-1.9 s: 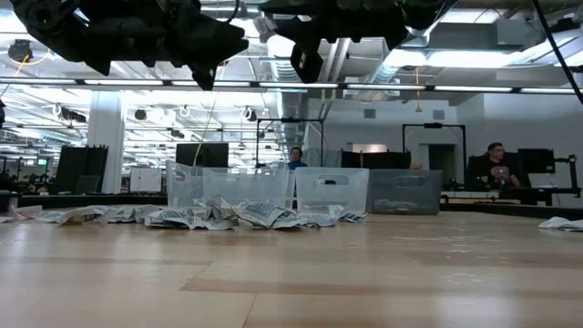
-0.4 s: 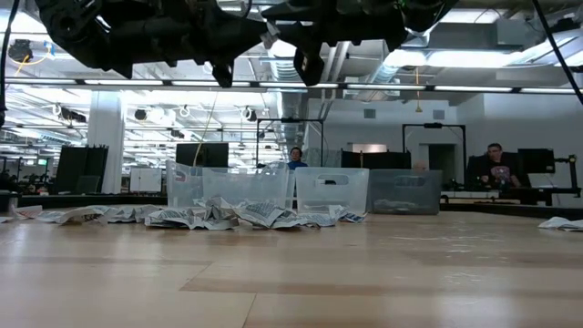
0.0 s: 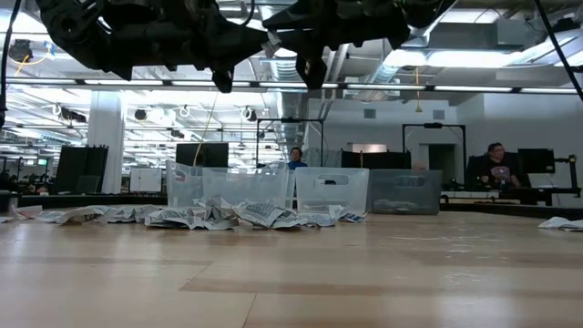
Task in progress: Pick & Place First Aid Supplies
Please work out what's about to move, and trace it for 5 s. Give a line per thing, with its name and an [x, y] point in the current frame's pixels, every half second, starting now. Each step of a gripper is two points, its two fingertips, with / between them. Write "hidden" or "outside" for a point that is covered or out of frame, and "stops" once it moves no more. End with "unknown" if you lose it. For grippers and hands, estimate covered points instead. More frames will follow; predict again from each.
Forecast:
small white first aid packet: [271, 43] [273, 44] [273, 46] [274, 51] [275, 57] [276, 47] [276, 31] stops
robot's left gripper: [268, 35]/[267, 34] [267, 37]/[266, 37] [267, 42]/[267, 41] [268, 47]/[268, 47] [268, 52]/[268, 51] [267, 44]/[267, 43] [268, 24]/[268, 24] stops
robot's right gripper: [265, 34]/[265, 45] [268, 33]/[267, 47] [266, 44]/[267, 70] [268, 71]/[271, 85] [271, 71]/[274, 83] [312, 28]/[312, 43] [277, 59]/[284, 70] [280, 38]/[286, 47] [298, 68]/[303, 74] [282, 41]/[292, 55] [277, 27]/[288, 43]

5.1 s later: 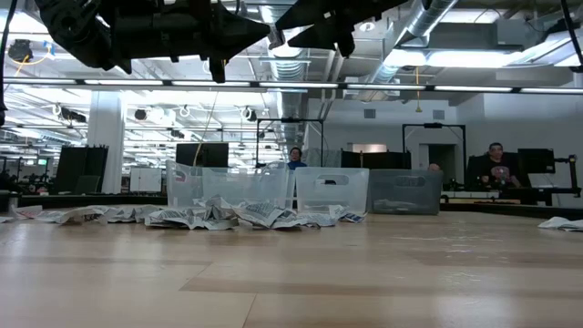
small white first aid packet: [276, 36] [276, 36] [278, 36] [279, 47] [284, 55] [294, 81] hidden hidden hidden hidden hidden
robot's left gripper: [268, 29]/[268, 29] [268, 27]/[268, 27] [268, 26]/[268, 26] [269, 39]/[269, 39] [268, 56]/[268, 56] [258, 39]/[258, 34] [249, 41]/[248, 35] [249, 41]/[248, 35] [249, 41]/[248, 35] [252, 54]/[251, 48] [253, 55]/[252, 49]
robot's right gripper: [277, 28]/[288, 44] [281, 34]/[284, 38] [280, 34]/[280, 34] [287, 48]/[287, 48] [289, 53]/[289, 53] [296, 67]/[296, 67] [312, 126]/[312, 126] [321, 145]/[326, 147] [355, 136]/[359, 137] [458, 147]/[456, 150] [553, 179]/[548, 180]

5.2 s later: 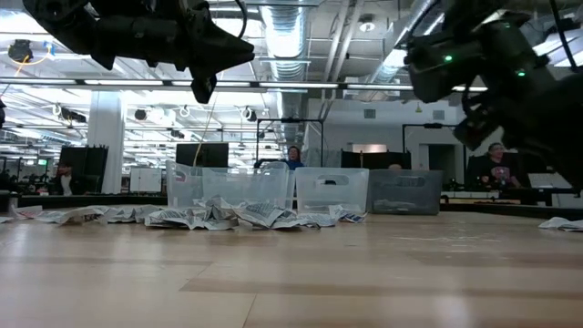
large white first aid packet: [567, 224] [567, 224] [546, 225] [534, 220] [467, 160] [413, 128] [397, 135] [381, 143] [383, 161] [390, 182] [397, 203]
robot's right gripper: outside outside outside [553, 231]/[553, 231] [493, 168]/[493, 168] [338, 61]/[338, 61] [313, 32]/[313, 32] [359, 113]/[359, 113] [391, 141]/[393, 141] [393, 146]/[400, 143] [432, 148]/[439, 143]

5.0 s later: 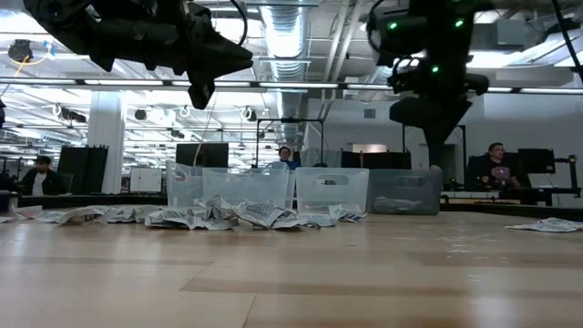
crumpled white printed packet: [552, 225] [552, 225] [552, 225] [534, 226] [515, 227] [510, 227] [511, 227] [511, 227] [508, 228] [504, 227] [500, 227]
white packet with dark label: hidden hidden hidden [568, 225] [565, 225] [562, 225] [564, 226] [563, 226] [512, 190] [429, 131] [346, 73]
robot's right gripper: [432, 148]/[439, 143] [483, 166]/[494, 164] [547, 197]/[558, 191] [560, 237]/[573, 233] [500, 212]/[510, 211] [548, 210]/[548, 208] [567, 219]/[561, 215] [578, 236]/[576, 235] [532, 197]/[532, 197] [410, 122]/[410, 122] [335, 43]/[335, 43]

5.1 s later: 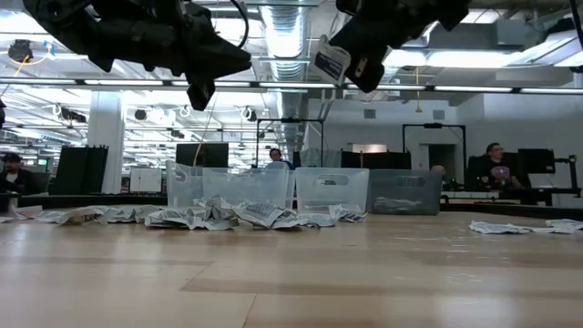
white packet with dark label: [330, 61] [322, 50] [315, 46] [313, 85] [328, 118] [324, 150] hidden hidden hidden hidden hidden
robot's left gripper: [249, 64]/[248, 58] [246, 65]/[245, 58] [244, 67]/[243, 60] [235, 88]/[236, 82] [233, 75]/[235, 68] [233, 75]/[235, 69] [228, 63]/[229, 56] [147, 40]/[147, 39] [56, 126]/[56, 126] [61, 163]/[54, 159] [46, 196]/[36, 196]
robot's right gripper: [332, 45]/[332, 45] [322, 21]/[322, 21] [319, 35]/[319, 35] [315, 77]/[315, 77] [327, 122]/[327, 122] [324, 144]/[328, 145] [318, 122]/[321, 122] [311, 100]/[312, 103] [312, 95]/[314, 100] [338, 112]/[336, 118] [378, 123]/[369, 129]

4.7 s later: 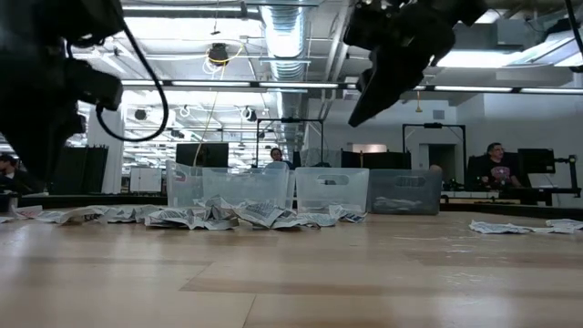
white packet with red print: [33, 213] [33, 214] [41, 212] [66, 199] [131, 159] [206, 113] hidden hidden hidden hidden hidden
robot's left gripper: [49, 180]/[41, 178] [42, 205]/[32, 205] [34, 222]/[27, 223] [59, 205]/[58, 205] [138, 156]/[137, 156] [221, 96]/[221, 97] [237, 132]/[237, 133] [242, 140]/[243, 141] [239, 116]/[240, 118] [198, 89]/[197, 86] [95, 153]/[92, 148]
robot's right gripper: [356, 118]/[351, 124] [379, 124]/[371, 130] [374, 121]/[368, 128] [374, 121]/[367, 127] [372, 120]/[367, 127] [358, 120]/[356, 127] [349, 116]/[348, 123] [351, 112]/[350, 120] [340, 109]/[341, 115] [336, 114]/[337, 119] [336, 115]/[337, 119]

